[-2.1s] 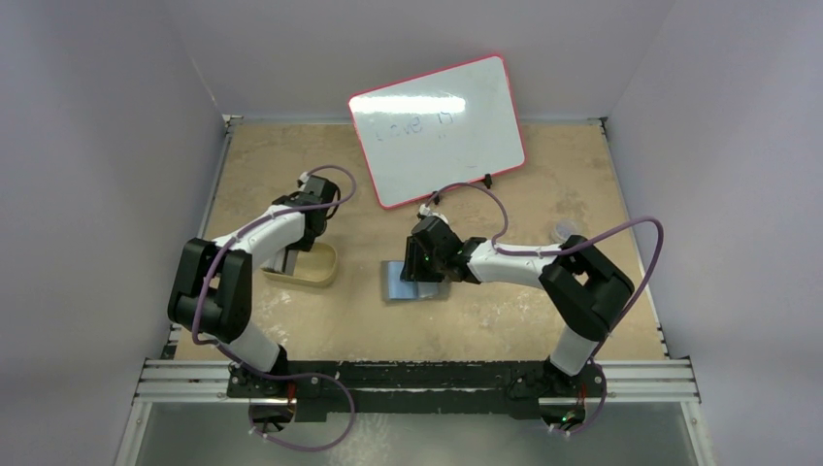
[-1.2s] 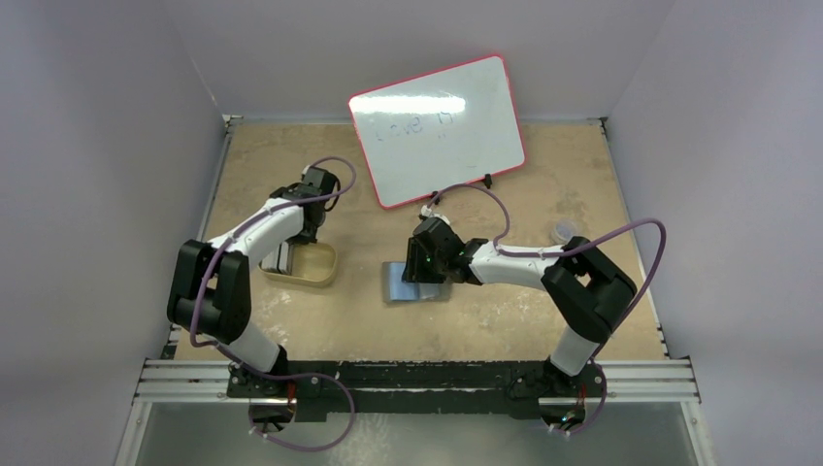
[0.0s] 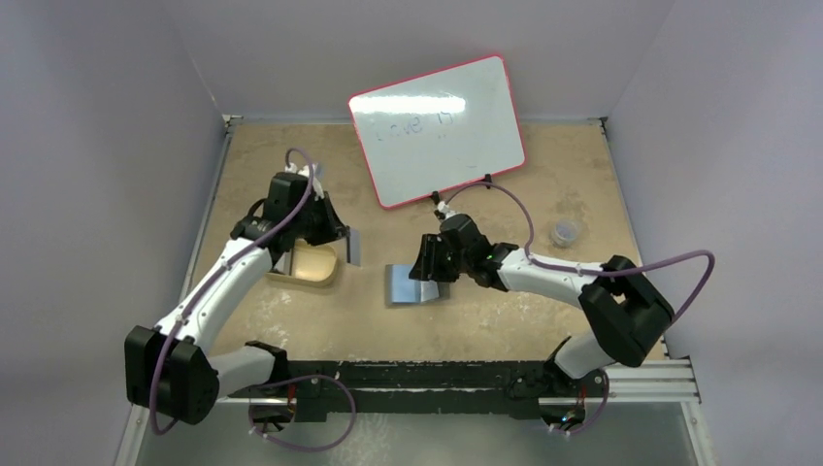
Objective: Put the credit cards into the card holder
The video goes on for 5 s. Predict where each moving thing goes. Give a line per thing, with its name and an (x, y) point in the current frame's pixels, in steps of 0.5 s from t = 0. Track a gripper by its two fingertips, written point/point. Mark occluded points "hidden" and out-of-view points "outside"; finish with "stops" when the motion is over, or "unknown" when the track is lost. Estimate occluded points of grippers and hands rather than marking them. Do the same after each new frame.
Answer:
white card with black stripe: (352, 246) (383, 260) (398, 269) (404, 276) (408, 276) (408, 280) (417, 285) (425, 281) (432, 277) stops
robot's left gripper: (349, 233)/(350, 233) (375, 250)/(375, 249) (394, 262)/(394, 261) (392, 266)/(393, 265) (400, 263)/(400, 262) (400, 270)/(400, 269) (388, 270)/(394, 267) (388, 283)/(391, 281) stops
robot's right gripper: (410, 275)/(423, 275) (414, 273)/(423, 274) (414, 277)/(422, 278) (415, 277)/(422, 279) (410, 276)/(419, 278) (415, 280)/(415, 281) (423, 285)/(423, 285) (431, 280)/(431, 280) (438, 275)/(438, 275) stops

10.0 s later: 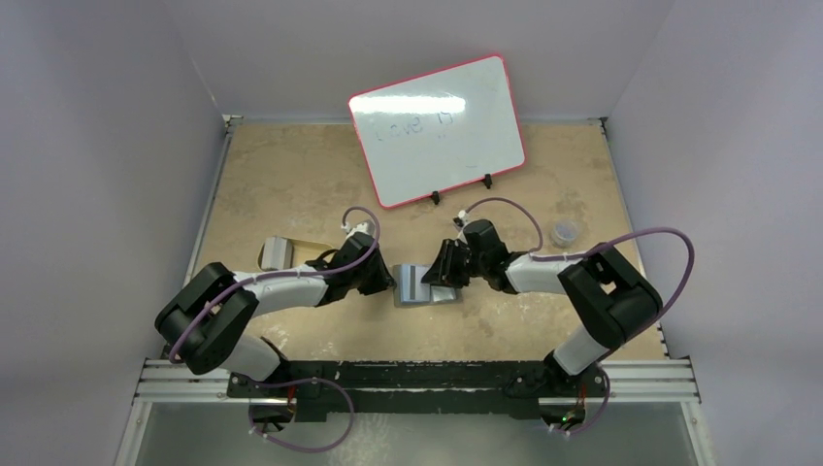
robot's left gripper: (392, 284)/(394, 283) (389, 282)/(392, 282) (391, 281)/(393, 280) (386, 278)/(393, 277) (393, 267)/(405, 264) (396, 270)/(409, 266) (398, 267)/(410, 263) (403, 266)/(415, 262) (406, 266)/(417, 262) (411, 266)/(417, 264) (409, 272)/(413, 270)

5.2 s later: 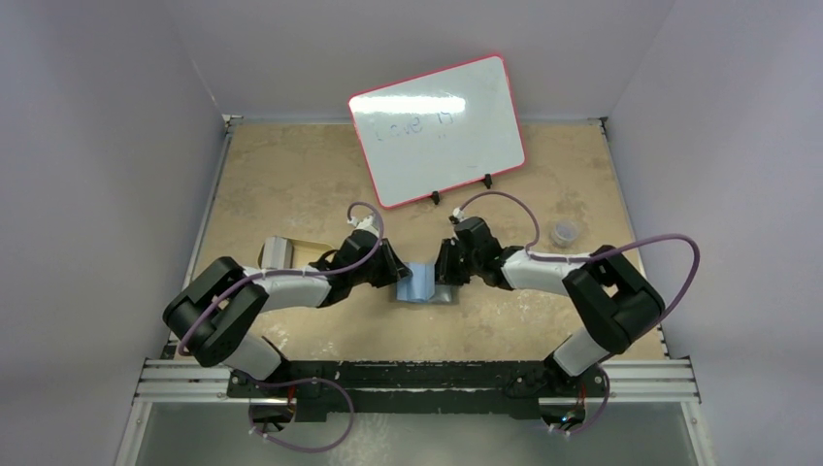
robot's left gripper: (407, 273)/(411, 272) (404, 275)/(408, 274) (404, 274)/(408, 273) (405, 272)/(413, 270) (415, 273)/(424, 271) (425, 270)/(434, 268) (425, 273)/(432, 271) (423, 270)/(430, 268) (368, 241)/(382, 236) (289, 235)/(307, 230) (265, 238)/(285, 234)
robot's right gripper: (428, 279)/(430, 280) (434, 272)/(441, 273) (426, 259)/(434, 260) (424, 264)/(433, 265) (427, 259)/(437, 260) (431, 264)/(439, 265) (434, 270)/(441, 271) (428, 274)/(434, 275) (434, 284)/(441, 285) (436, 283)/(446, 284) (424, 280)/(438, 281)

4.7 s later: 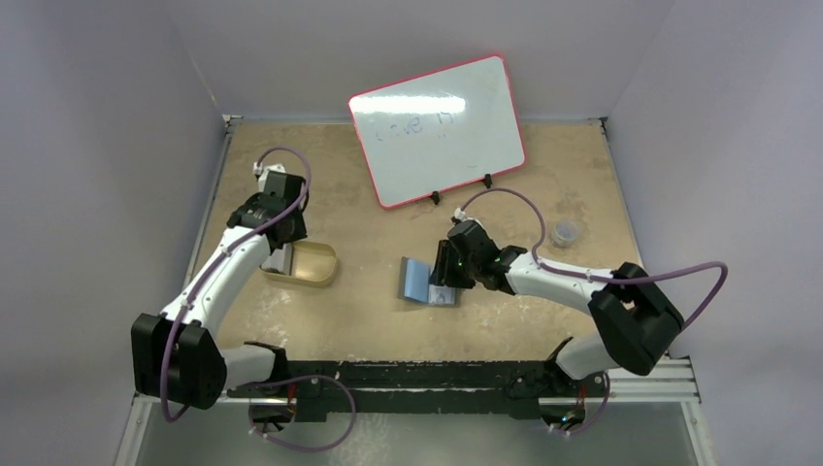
white card with black stripe: hidden (288, 260) (286, 261) (285, 261) (284, 259) (290, 256) (309, 250) (366, 242) (421, 265) (419, 286) (422, 288)
robot's left gripper: (273, 237)/(292, 232) (266, 245)/(286, 242) (267, 251)/(287, 251) (268, 250)/(281, 250) (272, 247)/(279, 247) (286, 245)/(287, 245) (306, 238)/(307, 238) (363, 233)/(364, 232) (421, 255)/(422, 254) (418, 278)/(418, 278) (419, 280)/(420, 280)
robot's right gripper: (431, 280)/(444, 282) (422, 283)/(437, 284) (422, 283)/(436, 284) (421, 283)/(435, 284) (420, 283)/(434, 283) (420, 284)/(434, 284) (419, 283)/(433, 284) (426, 277)/(435, 277) (447, 276)/(453, 277) (449, 281)/(454, 282) (450, 282)/(454, 283)

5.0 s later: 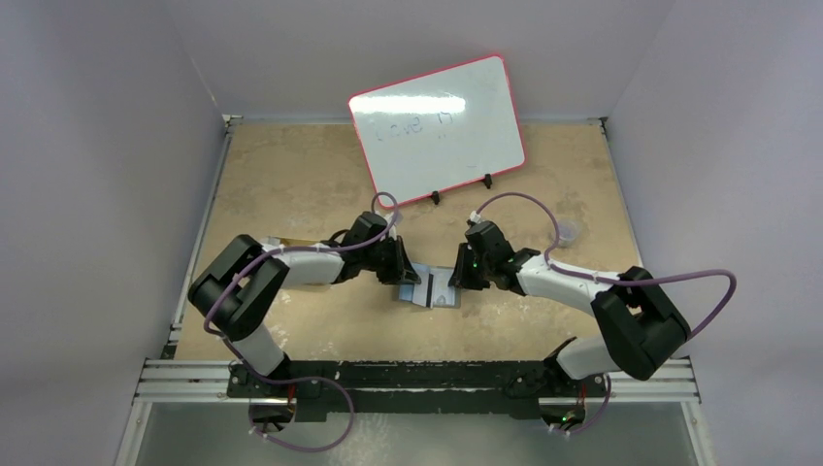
white card with black stripe: (422, 288) (423, 287) (426, 283) (427, 282) (429, 282) (429, 282) (429, 283) (432, 283) stops
robot's left gripper: (419, 280)/(420, 280) (419, 279)/(420, 278) (422, 274)/(423, 274) (422, 271)/(423, 271) (426, 273)/(427, 273) (420, 275)/(427, 274) (416, 276)/(426, 274) (422, 276)/(431, 275) (433, 281)/(441, 280) (421, 276)/(436, 274) (386, 243)/(409, 242)

